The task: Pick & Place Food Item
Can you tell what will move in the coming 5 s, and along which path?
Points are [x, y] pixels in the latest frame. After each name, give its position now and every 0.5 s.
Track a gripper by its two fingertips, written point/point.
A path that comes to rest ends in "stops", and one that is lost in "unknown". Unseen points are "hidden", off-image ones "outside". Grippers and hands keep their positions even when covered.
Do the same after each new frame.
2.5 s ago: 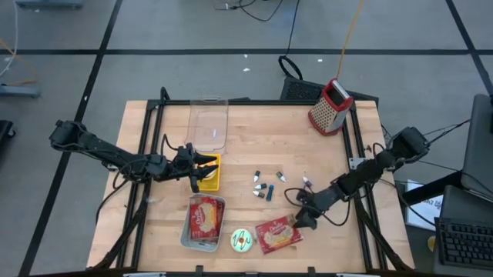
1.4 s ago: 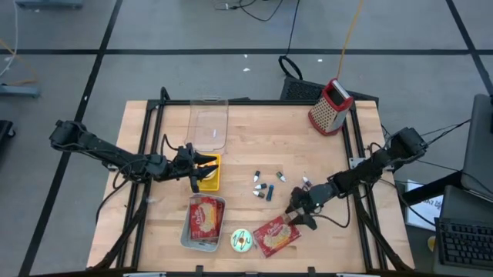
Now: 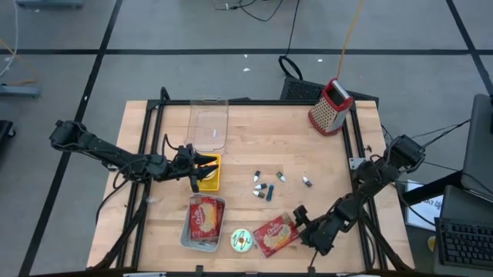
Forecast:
red snack packet: [276, 235] [275, 227] [274, 219] [270, 209] [263, 180] stops
robot's left gripper: [218, 159]/[219, 166] [218, 159]/[219, 166] [218, 159]/[219, 166] [218, 159]/[219, 166] [218, 158]/[220, 166] [242, 151]/[245, 166] [252, 161]/[252, 179] [252, 175]/[249, 192] [265, 176]/[263, 192] [263, 172]/[262, 188] [258, 172]/[256, 188]
robot's right gripper: [300, 244]/[292, 231] [295, 227]/[288, 215] [291, 219]/[289, 216] [286, 209]/[286, 209] [280, 185]/[280, 185] [288, 181]/[288, 181] [290, 182]/[290, 182] [290, 182]/[290, 182] [286, 177]/[286, 177] stops

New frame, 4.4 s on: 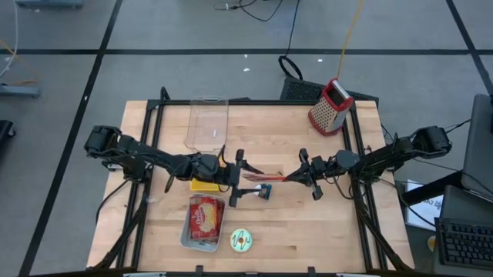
red snack packet: [265, 178] [265, 178] [265, 178] [265, 178] [265, 178] [236, 189] [207, 201] [202, 214] stops
robot's left gripper: [264, 174]/[262, 190] [258, 171]/[256, 187] [259, 175]/[256, 191] [260, 176]/[259, 183] [258, 177]/[258, 177] [222, 178]/[222, 178] [202, 203]/[202, 203] [198, 209]/[198, 209] [204, 220]/[205, 222] [205, 214]/[207, 223] [206, 211]/[211, 224]

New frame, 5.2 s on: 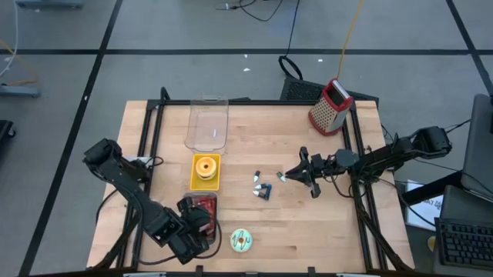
mint green iced donut: [241, 240] [241, 240] [241, 240] [241, 240] [241, 240] [241, 240] [241, 240] [241, 240] [242, 238] [243, 231] [238, 204]
robot's left gripper: [206, 215]/[210, 227] [208, 210]/[212, 221] [206, 217]/[210, 228] [210, 213]/[214, 226] [236, 214]/[237, 226] [246, 229]/[243, 240] [244, 221]/[243, 234] [244, 221]/[242, 238] [244, 222]/[242, 236] [246, 223]/[245, 227] [239, 198]/[239, 200]

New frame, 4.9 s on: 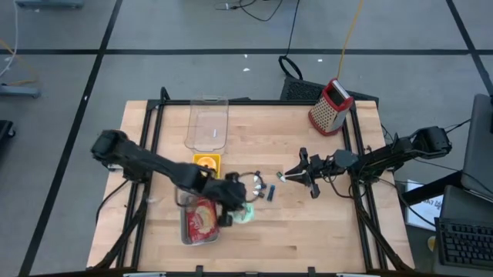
mint green iced donut: [243, 212] [219, 170] [207, 167] [206, 173] [206, 178] stops
robot's left gripper: [245, 206]/[245, 208] [219, 164]/[219, 165] [206, 162]/[206, 162] [204, 167]/[204, 168] [204, 173]/[205, 175] [204, 171]/[206, 178] [209, 170]/[213, 183] [217, 173]/[220, 188] [201, 210]/[200, 226] [194, 204]/[196, 217] [202, 192]/[204, 205]

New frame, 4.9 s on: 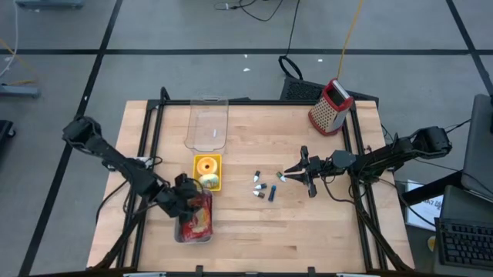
small purple bottle with white cap: hidden hidden hidden [307, 182] [307, 182] [306, 182] [301, 181] [286, 171] [281, 171] [279, 175] [278, 176]
robot's left gripper: [200, 194]/[202, 208] [211, 203]/[209, 217] [203, 178]/[200, 195] [196, 157]/[197, 171] [194, 145]/[199, 158] [194, 142]/[198, 155] [194, 142]/[198, 154] [201, 146]/[206, 158] [219, 152]/[223, 166] [257, 166]/[258, 182] [276, 169]/[277, 185]
robot's right gripper: [284, 175]/[283, 172] [284, 175]/[283, 172] [287, 177]/[286, 172] [291, 182]/[293, 171] [304, 182]/[308, 175] [306, 185]/[308, 181] [298, 184]/[298, 181] [282, 173]/[282, 170] [279, 172]/[279, 170] [276, 178]/[275, 175] [275, 178]/[274, 175]

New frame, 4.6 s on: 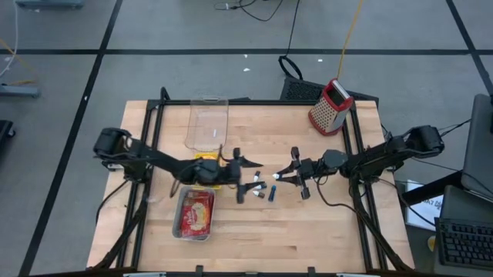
small purple bottle with white cap: [278, 176] [278, 176] [278, 177] [278, 177] [278, 177] [275, 172] [249, 157] [223, 143] [208, 136] [210, 140] hidden
robot's left gripper: [262, 166]/[264, 181] [277, 170]/[277, 186] [276, 170]/[277, 183] [277, 175]/[277, 180] [277, 173]/[277, 179] [275, 170]/[275, 173] [246, 147]/[247, 150] [208, 127]/[210, 128] [205, 128]/[208, 129] [202, 127]/[209, 130] [201, 127]/[211, 131]
robot's right gripper: [275, 178]/[275, 175] [275, 178]/[274, 175] [275, 179]/[275, 177] [275, 179]/[274, 177] [275, 179]/[274, 176] [276, 181]/[274, 175] [276, 183]/[274, 174] [276, 183]/[274, 174] [276, 183]/[274, 174] [277, 186]/[274, 178] [283, 181]/[285, 174]

